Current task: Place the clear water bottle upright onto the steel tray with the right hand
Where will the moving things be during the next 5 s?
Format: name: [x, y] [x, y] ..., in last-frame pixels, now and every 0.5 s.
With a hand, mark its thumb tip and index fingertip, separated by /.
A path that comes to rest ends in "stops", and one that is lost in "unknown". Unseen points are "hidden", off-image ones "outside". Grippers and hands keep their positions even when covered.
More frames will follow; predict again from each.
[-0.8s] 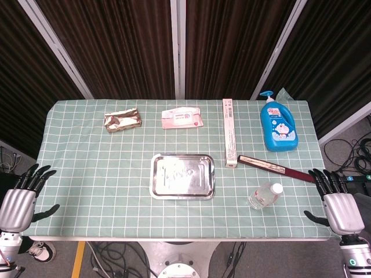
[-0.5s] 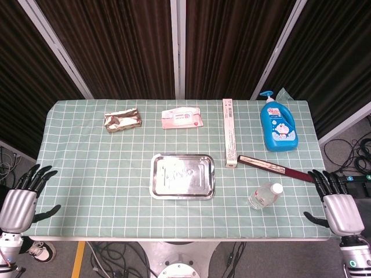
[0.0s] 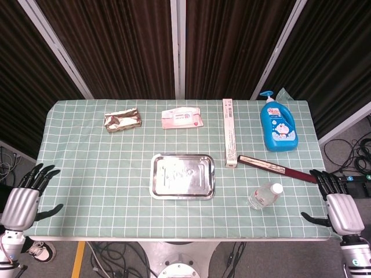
clear water bottle: [265, 196] [265, 196] [265, 196] [264, 196] [262, 194] [261, 185] [251, 167] [241, 163] [240, 163] [223, 163] [235, 159]
right robot hand: [301, 213]/[310, 171] [288, 211]/[298, 172] [275, 209]/[283, 173] [259, 207]/[262, 173] [253, 199]/[253, 182] [250, 188]/[251, 178] [238, 171]/[237, 160] [229, 168]/[230, 158] [228, 168]/[229, 158] [213, 168]/[213, 158] [223, 164]/[224, 154]

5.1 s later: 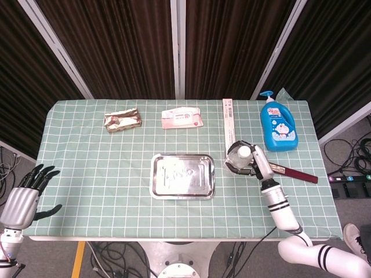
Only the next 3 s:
clear water bottle: [238, 159] [235, 159] [210, 163] [193, 168] [190, 172] [191, 172] [193, 172]
right robot hand: [226, 163]/[227, 153] [224, 164]/[225, 154] [199, 167]/[200, 157] [182, 175]/[183, 161] [180, 183]/[178, 161] [189, 187]/[185, 154] [231, 186]/[227, 148]

